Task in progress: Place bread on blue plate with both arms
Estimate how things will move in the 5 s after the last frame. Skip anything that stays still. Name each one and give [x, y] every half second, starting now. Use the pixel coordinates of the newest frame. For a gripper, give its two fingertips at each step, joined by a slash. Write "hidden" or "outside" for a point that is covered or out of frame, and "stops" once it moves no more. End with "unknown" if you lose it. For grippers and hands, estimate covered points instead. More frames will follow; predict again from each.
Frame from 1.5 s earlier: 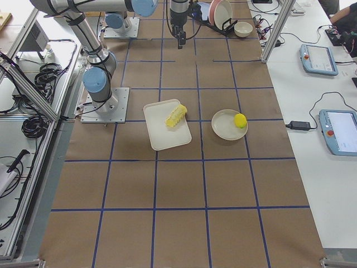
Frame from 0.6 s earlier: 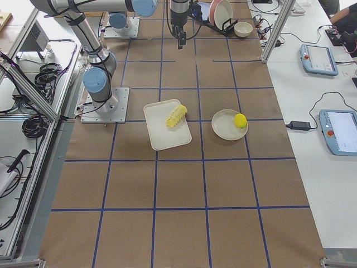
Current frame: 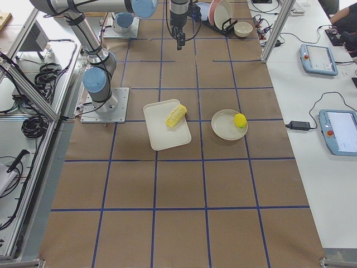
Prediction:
yellow bread: [176, 116] [176, 116] [176, 116] [176, 116] [176, 116] [176, 116] [176, 116] [177, 113] [177, 107] [178, 96] [178, 77]
blue plate: [202, 12] [202, 12] [202, 12] [202, 12] [202, 12] [202, 11] [202, 10] [202, 9] [200, 5] [198, 3] [193, 2]
robot's left gripper: outside outside [203, 1]/[203, 2] [202, 7]/[203, 8] [202, 9]/[202, 10] [201, 12]/[202, 12] [202, 10]/[202, 11] [202, 6]/[202, 6] [201, 1]/[201, 1] outside outside
robot's right gripper: [174, 38]/[179, 50] [174, 39]/[179, 51] [174, 40]/[179, 52] [174, 59]/[181, 72] [173, 105]/[182, 116] [172, 113]/[181, 124] [167, 113]/[176, 124] [168, 117]/[175, 125] [171, 116]/[173, 119] [170, 98]/[172, 101] [171, 78]/[172, 82]

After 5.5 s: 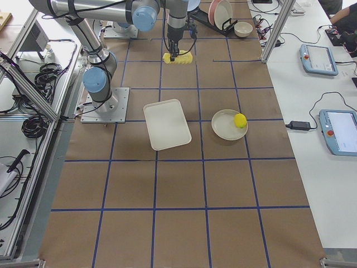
yellow bread: [178, 58] [177, 53] [175, 48] [174, 45] [173, 45] [173, 46] [182, 47] [194, 49] [195, 52] [193, 55] [192, 58]
blue plate: [188, 1] [190, 16] [191, 31] [193, 44] [193, 53] [193, 59] stops
robot's left gripper: outside [184, 8]/[184, 8] [189, 27]/[189, 27] [192, 40]/[193, 40] [193, 48]/[193, 49] [195, 41]/[196, 44] [191, 11]/[192, 17] outside outside outside outside
robot's right gripper: [171, 59]/[172, 62] [170, 50]/[171, 54] [169, 48]/[170, 51] [168, 45]/[168, 48] [167, 46]/[167, 49] [167, 46]/[167, 49] [176, 46]/[176, 49] [189, 49]/[190, 52] [190, 54]/[192, 58] [190, 50]/[194, 58] [195, 49]/[199, 58]

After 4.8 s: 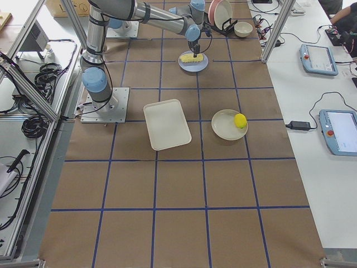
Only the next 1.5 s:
robot's right gripper: [193, 50]/[197, 58] [195, 48]/[199, 58] [184, 45]/[189, 56] [176, 36]/[180, 46]

